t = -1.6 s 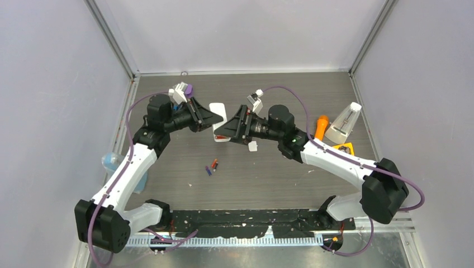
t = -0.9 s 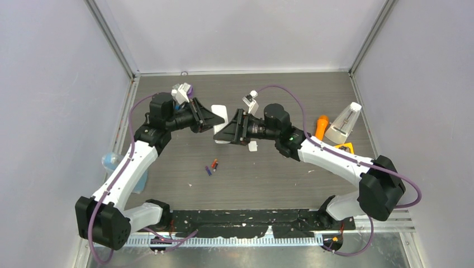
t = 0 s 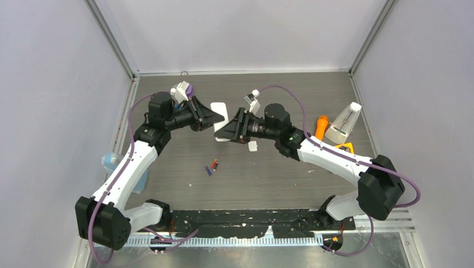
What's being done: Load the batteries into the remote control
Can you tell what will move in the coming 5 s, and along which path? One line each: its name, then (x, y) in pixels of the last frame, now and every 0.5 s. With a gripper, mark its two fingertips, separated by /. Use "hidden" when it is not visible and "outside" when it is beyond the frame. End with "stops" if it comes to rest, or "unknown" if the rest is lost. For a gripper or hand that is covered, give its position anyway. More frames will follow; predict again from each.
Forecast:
white remote control: (220, 122) (222, 119) (223, 117) (223, 117) (224, 118) (225, 120) (225, 116) (218, 115) (207, 119) stops
red battery: hidden hidden (225, 132) hidden hidden hidden hidden (220, 133) (210, 136) stops
robot's left gripper: (223, 119)/(224, 118) (225, 115)/(226, 113) (224, 113)/(225, 111) (226, 114)/(226, 113) (226, 115)/(227, 113) (226, 116)/(227, 114) (227, 112)/(227, 111) (221, 111)/(222, 111) (208, 115)/(209, 116) stops
robot's right gripper: (215, 135)/(219, 138) (214, 130)/(219, 134) (221, 127)/(224, 131) (219, 131)/(223, 135) (220, 132)/(222, 134) (221, 135)/(223, 136) (221, 133)/(225, 138) (226, 130)/(229, 133) (230, 135)/(240, 135) (210, 137)/(220, 134) (210, 136)/(215, 135)

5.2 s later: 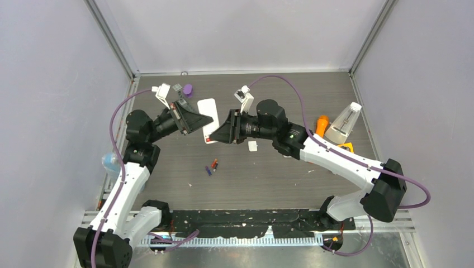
white remote control: (209, 121) (207, 118) (189, 125) (174, 135) (169, 139) (170, 139) (177, 137) (196, 134) (220, 136) hidden hidden
red battery: (212, 138) (210, 136) (195, 140) (181, 148) (177, 151) (177, 151) (183, 150) (199, 149) (221, 150) hidden hidden
robot's left gripper: (211, 117)/(212, 117) (209, 115)/(210, 115) (188, 122)/(190, 121) (170, 134)/(172, 132) (167, 137)/(170, 135) (167, 137)/(169, 135) (172, 136)/(175, 134) (195, 126)/(197, 126) (224, 131)/(225, 130) (233, 136)/(233, 135) (233, 142)/(233, 140)
robot's right gripper: (211, 137)/(215, 136) (209, 138)/(221, 135) (218, 139)/(231, 135) (207, 172)/(214, 167) (203, 173)/(210, 168) (206, 175)/(211, 172) (210, 172)/(211, 171) (223, 142)/(224, 141) (238, 146)/(239, 144) (238, 154)/(238, 152) (236, 154)/(237, 152)

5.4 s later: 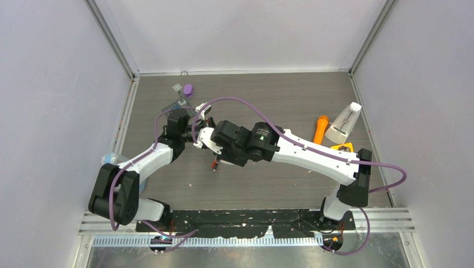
white remote control: (230, 146) hidden (231, 146) (232, 138) (231, 131) (228, 125) (225, 118) (222, 118) (219, 119) (215, 119) (214, 124)
red battery: hidden hidden hidden (231, 150) (231, 146) (229, 140) (228, 134) (224, 133) (220, 133) (215, 133) (214, 137)
blue-purple battery: hidden hidden hidden (232, 147) (231, 143) (229, 137) (228, 131) (224, 130) (219, 130) (215, 130) (214, 134)
robot's left gripper: (233, 143)/(233, 142) (233, 144)/(234, 142) (233, 144)/(234, 143) (234, 140)/(235, 139) (231, 123)/(230, 121) (227, 113)/(226, 111) (227, 114)/(227, 112) (227, 113)/(226, 111) (223, 112)/(223, 110) (219, 114)/(218, 111) (217, 120)/(217, 117)
robot's right gripper: (234, 157)/(235, 155) (235, 160)/(235, 158) (233, 160)/(235, 153) (233, 147)/(244, 131) (243, 130)/(261, 127) (236, 123)/(247, 124) (235, 124)/(244, 125) (232, 125)/(240, 126) (227, 126)/(238, 124) (223, 127)/(236, 123) (222, 133)/(234, 125)

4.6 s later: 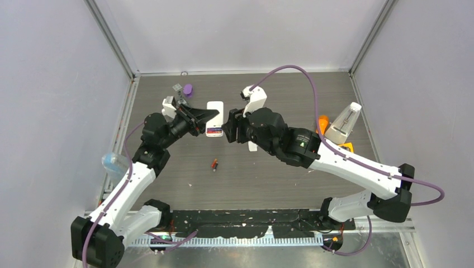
robot's right gripper: (222, 127)/(235, 123) (222, 133)/(234, 125) (226, 132)/(242, 123) (227, 135)/(243, 131) (232, 127)/(245, 125) (223, 126)/(229, 128) (223, 122)/(227, 124) (222, 122)/(224, 124) (221, 120)/(224, 121) (223, 121)/(237, 120) (221, 122)/(234, 125)

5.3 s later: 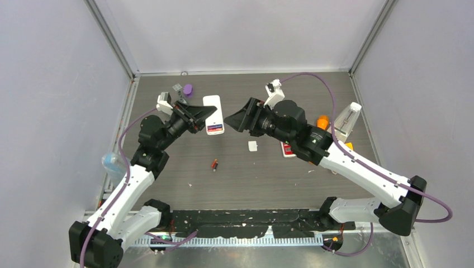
white remote control: (213, 115) (213, 115) (213, 114) (212, 116) (210, 118) (208, 121) (207, 122) hidden hidden (236, 161) hidden
robot's left gripper: (215, 109)/(215, 107) (215, 109)/(215, 106) (215, 108)/(214, 105) (214, 110)/(214, 108) (210, 116)/(211, 113) (210, 116)/(211, 114) (205, 122)/(210, 113) (195, 148)/(207, 138) (202, 170)/(215, 164) (198, 168)/(212, 163) (189, 162)/(204, 156)
robot's right gripper: (226, 119)/(238, 122) (218, 123)/(228, 125) (220, 124)/(222, 125) (215, 121)/(232, 122) (195, 132)/(217, 123) (203, 138)/(223, 129) (211, 142)/(226, 135) (241, 155)/(253, 145) (246, 164)/(257, 154) (240, 174)/(249, 162) (240, 190)/(247, 176)

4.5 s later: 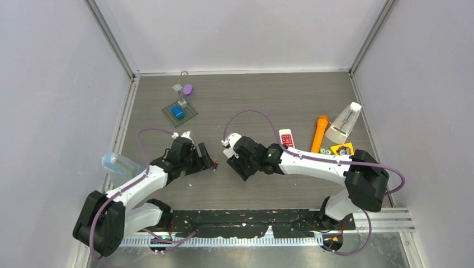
white remote control: (236, 161) hidden hidden hidden hidden (224, 179) stops
small white battery cover: hidden hidden (253, 146) (253, 146) (253, 146) (253, 146) hidden (253, 146) (253, 146) (252, 146) (243, 134)
robot's left gripper: (199, 168)/(213, 163) (190, 162)/(205, 156) (185, 163)/(201, 156) (180, 161)/(196, 153) (179, 159)/(195, 151) (178, 159)/(194, 151) (178, 158)/(197, 150) (181, 157)/(200, 150) (182, 158)/(201, 150) (183, 156)/(202, 148) (187, 151)/(205, 144)
robot's right gripper: (240, 173)/(250, 162) (240, 189)/(247, 176) (247, 196)/(251, 182) (241, 190)/(241, 176) (237, 187)/(237, 169) (235, 181)/(238, 161) (247, 144)/(266, 133) (251, 146)/(267, 142) (246, 144)/(253, 143) (249, 148)/(250, 148) (243, 140)/(243, 140)

